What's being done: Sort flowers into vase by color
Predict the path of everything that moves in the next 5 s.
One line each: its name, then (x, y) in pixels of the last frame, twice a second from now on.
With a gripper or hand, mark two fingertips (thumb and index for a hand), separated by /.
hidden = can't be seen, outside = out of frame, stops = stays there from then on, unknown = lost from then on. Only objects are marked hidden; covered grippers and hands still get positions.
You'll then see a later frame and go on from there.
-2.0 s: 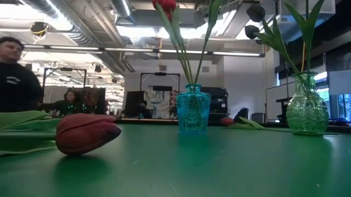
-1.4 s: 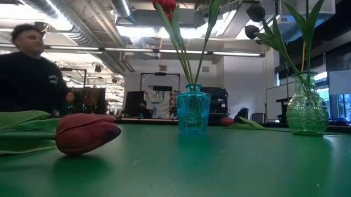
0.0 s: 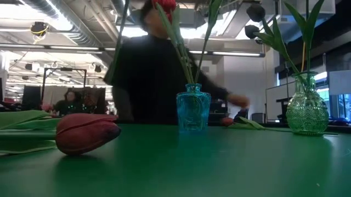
tulip with long green stem: (121, 36) hidden hidden hidden (316, 29) (305, 30) (305, 34) (308, 36) (309, 39) (313, 47) (313, 47)
hand on the left: (131, 126)/(126, 130) (163, 119)/(157, 123) (162, 119)/(156, 122) (160, 119)/(155, 121) (160, 119)/(154, 120) outside outside outside outside outside outside
hand on the right: (243, 107)/(248, 105) outside outside outside (180, 57)/(180, 57) outside outside outside outside outside outside
robot's left gripper: outside outside outside outside outside outside outside (92, 18)/(91, 5) (86, 78)/(93, 78) (57, 125)/(66, 129) (65, 126)/(66, 127)

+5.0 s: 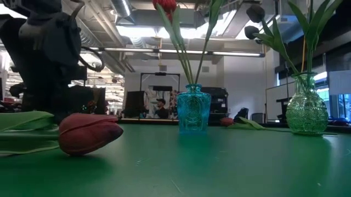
robot's left gripper: (65, 126)/(66, 127) (86, 17)/(86, 16) outside outside outside outside outside outside outside outside outside

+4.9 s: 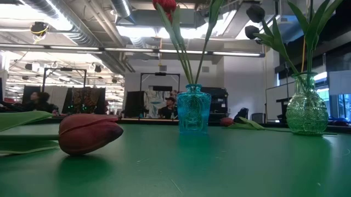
red tulip: (60, 134) (60, 134) (60, 134) (60, 134) (60, 134) (61, 133) (69, 32) hidden hidden hidden hidden
robot's left gripper: outside outside outside outside (0, 99)/outside (22, 153)/outside (64, 45)/(63, 44) outside outside outside outside

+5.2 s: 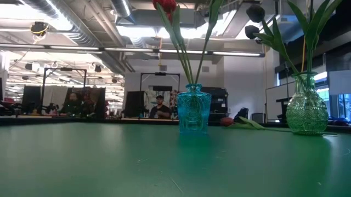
robot's left gripper: outside outside outside outside outside outside outside outside outside outside (21, 82)/(20, 81)

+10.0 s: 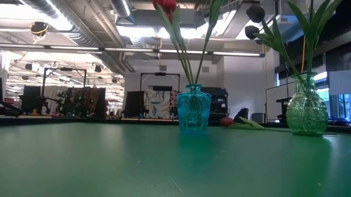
robot's right gripper: outside outside outside outside/(265, 2) (237, 61)/(249, 64) (236, 83)/(248, 85) (248, 107)/(259, 106) (246, 121)/(257, 120) (253, 128)/(257, 128) (241, 105)/(241, 105) (240, 32)/(240, 32)

